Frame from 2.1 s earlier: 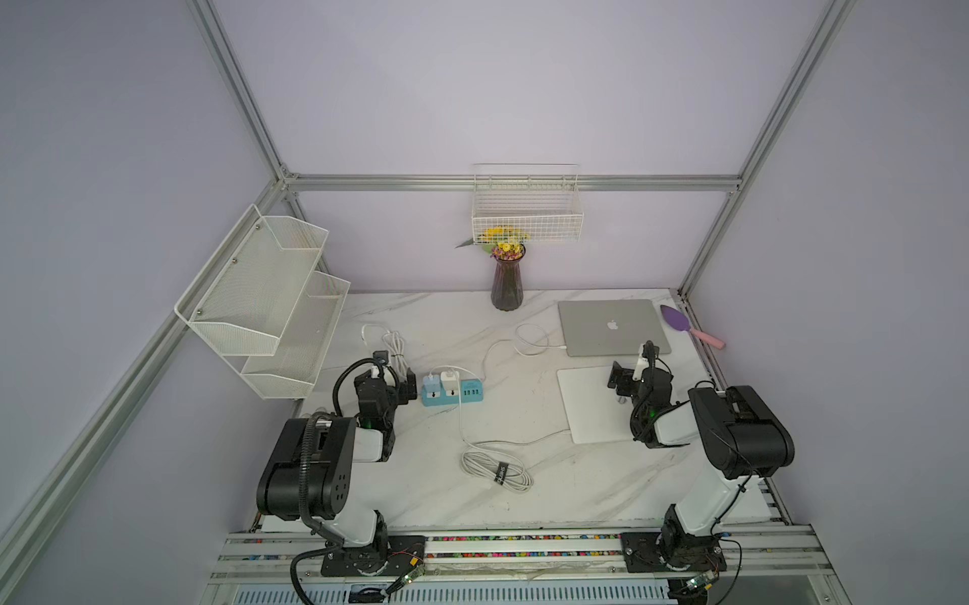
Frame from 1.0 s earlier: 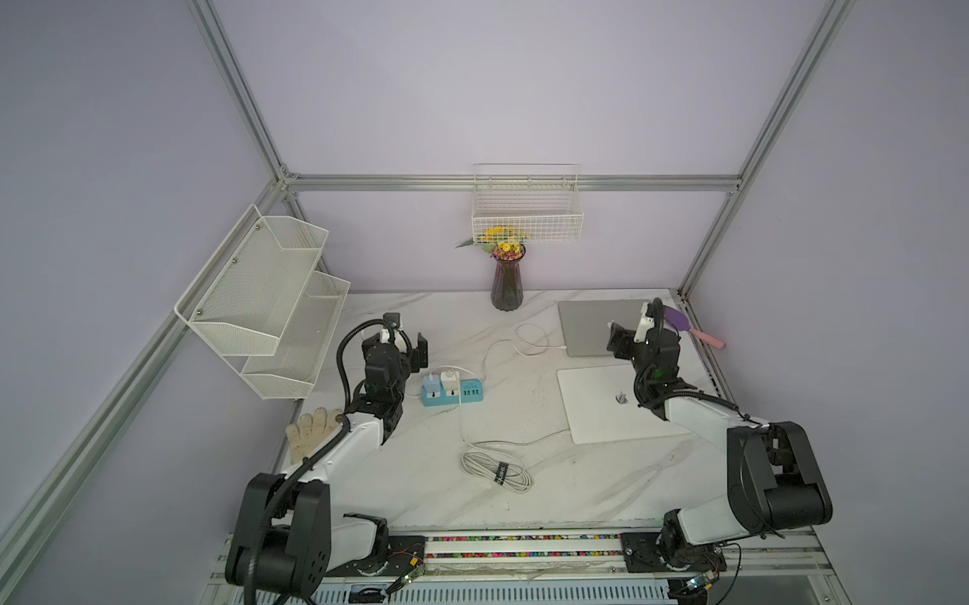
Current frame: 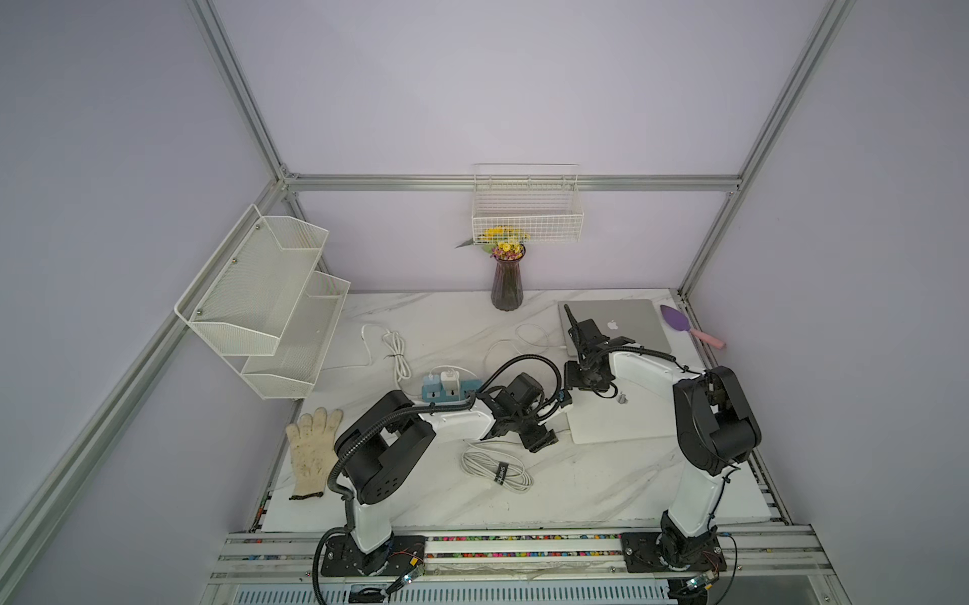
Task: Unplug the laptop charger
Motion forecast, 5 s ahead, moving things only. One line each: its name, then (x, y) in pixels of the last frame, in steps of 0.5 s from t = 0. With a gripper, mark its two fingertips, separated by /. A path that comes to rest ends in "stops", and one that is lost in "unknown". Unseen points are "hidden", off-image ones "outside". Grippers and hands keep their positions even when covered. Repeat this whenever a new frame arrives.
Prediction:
robot's left gripper: (546, 418)/(558, 440) (562, 421)/(568, 435) (569, 431)/(569, 434) (565, 431)/(566, 433) (564, 430)/(564, 433) (558, 430)/(559, 433) (557, 430)/(558, 432) (557, 430)/(558, 432) (557, 431)/(558, 433) (547, 431)/(548, 433) (547, 429)/(549, 435)
robot's right gripper: (569, 383)/(590, 385) (564, 380)/(585, 383) (559, 378)/(580, 381) (554, 381)/(576, 380) (562, 385)/(579, 382) (562, 385)/(576, 382) (560, 386)/(579, 384) (559, 407)/(584, 404) (567, 407)/(579, 406) stops

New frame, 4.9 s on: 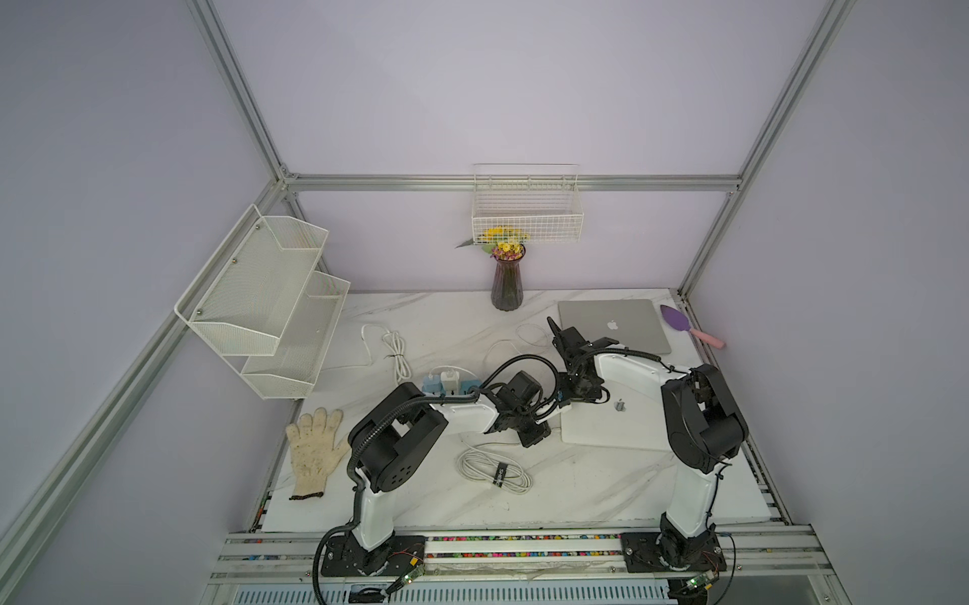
white laptop: (619, 405) (619, 405) (619, 405) (619, 406) (618, 408) (619, 407) (623, 409) (626, 412) (630, 414) (637, 416) (637, 416)
robot's right gripper: (571, 405)/(585, 406) (569, 406)/(584, 405) (570, 405)/(585, 405) (562, 405)/(581, 405) (556, 408)/(579, 406) (562, 410)/(578, 407) (570, 408)/(584, 406) (574, 401)/(585, 398) (573, 391)/(589, 389) (618, 408)/(637, 417) (678, 413)/(693, 438)

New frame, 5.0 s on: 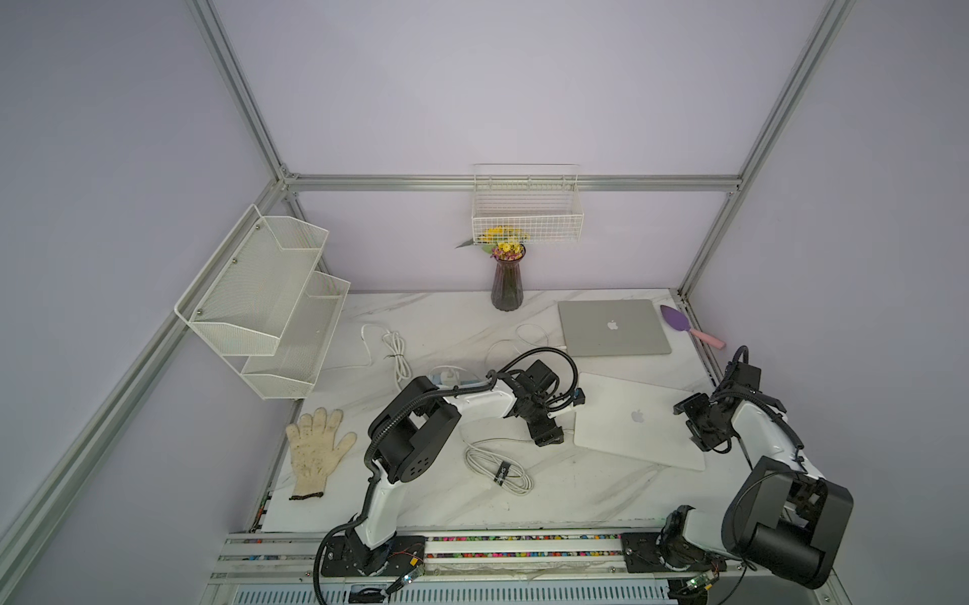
white laptop: (637, 416) (639, 416) (640, 415) (640, 415) (640, 414) (619, 422) (619, 422) (619, 422) (619, 423) (660, 420) (660, 420)
coiled white charging cable: (500, 467) (500, 467) (500, 467) (501, 467) (501, 467) (488, 475) stops
robot's left gripper: (554, 418)/(563, 442) (567, 430)/(568, 431) (560, 427)/(565, 444) (558, 423)/(559, 427) (559, 424)/(559, 424) (547, 451)/(547, 451) (546, 451)/(546, 451) (545, 450)/(545, 450) (546, 454)/(546, 455) (535, 446)/(535, 447) (540, 411)/(545, 418)
robot's right gripper: (678, 413)/(693, 438) (659, 426)/(671, 452) (611, 445)/(630, 470) (623, 431)/(635, 457) (633, 421)/(642, 448) (581, 393)/(605, 403) (552, 399)/(579, 400) (558, 429)/(585, 425) (563, 437)/(587, 433) (617, 456)/(637, 445) (574, 407)/(599, 405)

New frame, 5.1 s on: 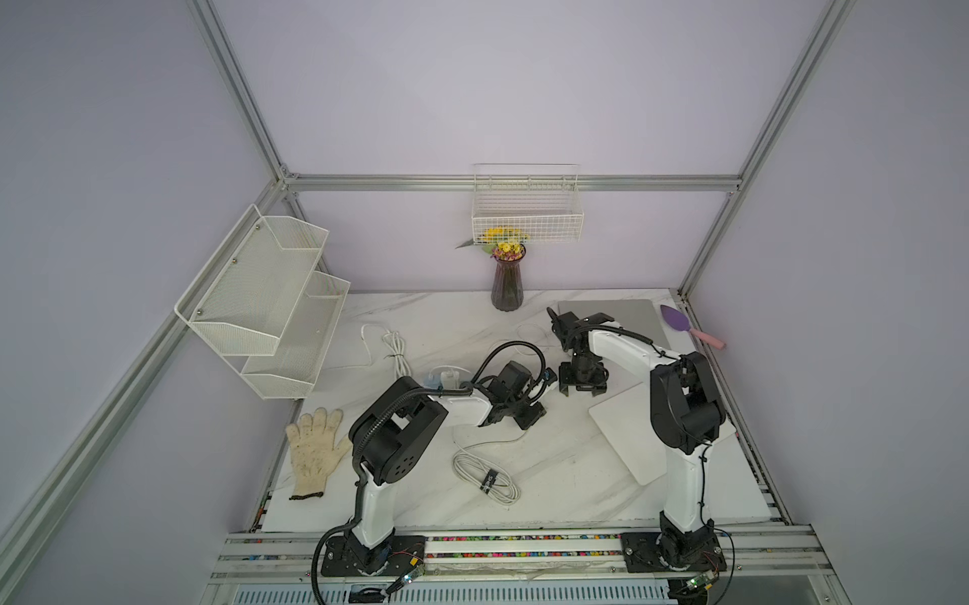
robot's left gripper: (538, 405)/(545, 414) (529, 383)/(548, 409) (452, 314)/(476, 318) (400, 378)/(420, 370) (420, 379)/(434, 376) (441, 375)/(458, 375) stops
robot's right gripper: (570, 394)/(595, 395) (561, 341)/(582, 351) (530, 306)/(547, 311) (463, 353)/(475, 351) (467, 364)/(479, 360) (468, 348)/(480, 344) (470, 353)/(481, 349) (465, 344)/(478, 341) (457, 350)/(470, 348) (464, 367)/(475, 365) (468, 361)/(484, 356)

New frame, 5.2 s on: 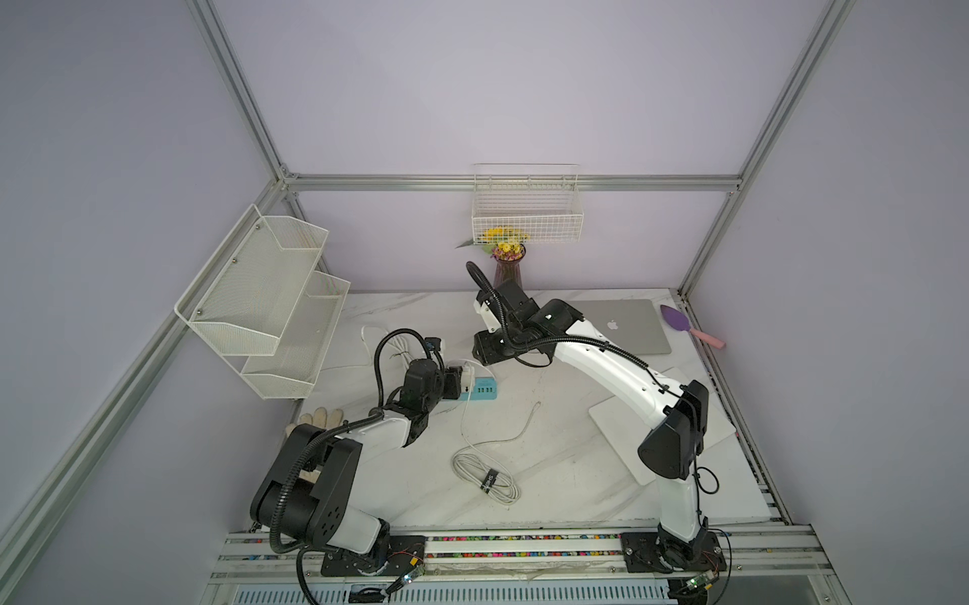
coiled white charging cable: (486, 475) (486, 475) (486, 475) (486, 475) (486, 475) (486, 475) (486, 475) (486, 475) (505, 456) (518, 443) (518, 443)
robot's left gripper: (446, 369)/(462, 369) (446, 369)/(462, 369) (446, 369)/(462, 369) (450, 366)/(465, 367) (455, 364)/(469, 364) (460, 367)/(474, 368) (464, 368)/(477, 369) (468, 368)/(481, 369) (467, 368)/(483, 369) (459, 373)/(484, 376) (435, 370)/(462, 370)
robot's right gripper: (473, 355)/(488, 351) (463, 373)/(475, 371) (462, 366)/(468, 365) (467, 367)/(469, 367) (469, 366)/(471, 365) (474, 367)/(475, 366) (476, 367)/(479, 366) (481, 363)/(483, 363) (555, 328)/(557, 328) (570, 387)/(572, 388) (554, 353)/(575, 357)

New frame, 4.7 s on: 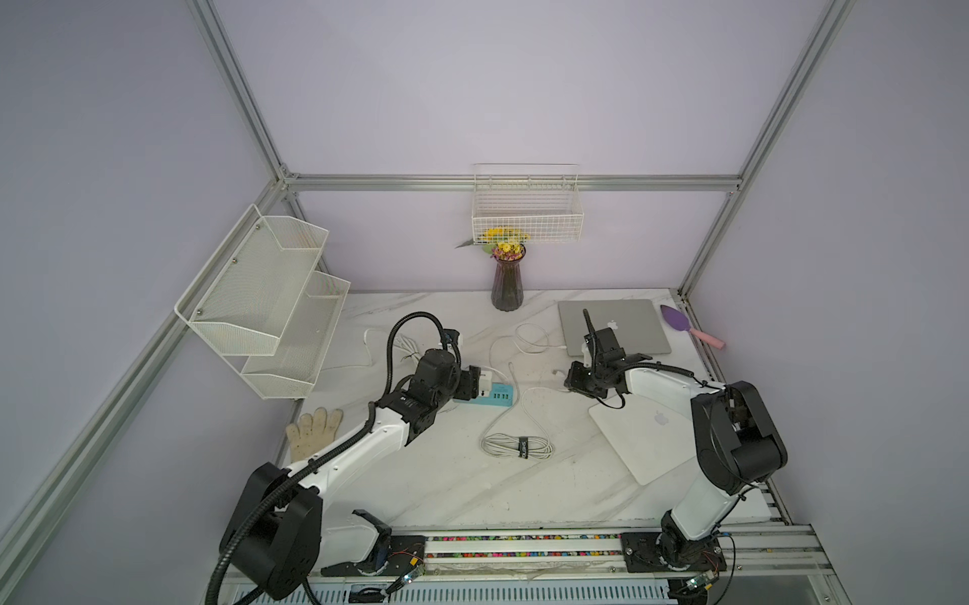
robot's left gripper: (453, 366)/(480, 370) (434, 376)/(459, 375) (439, 378)/(462, 376) (442, 380)/(464, 379) (443, 384)/(464, 383) (444, 373)/(465, 373) (449, 388)/(469, 388) (452, 402)/(471, 401) stops
robot's right gripper: (565, 383)/(575, 387) (515, 336)/(531, 333) (480, 388)/(487, 380) (477, 377)/(487, 363) (478, 385)/(488, 369) (480, 385)/(484, 378) stops

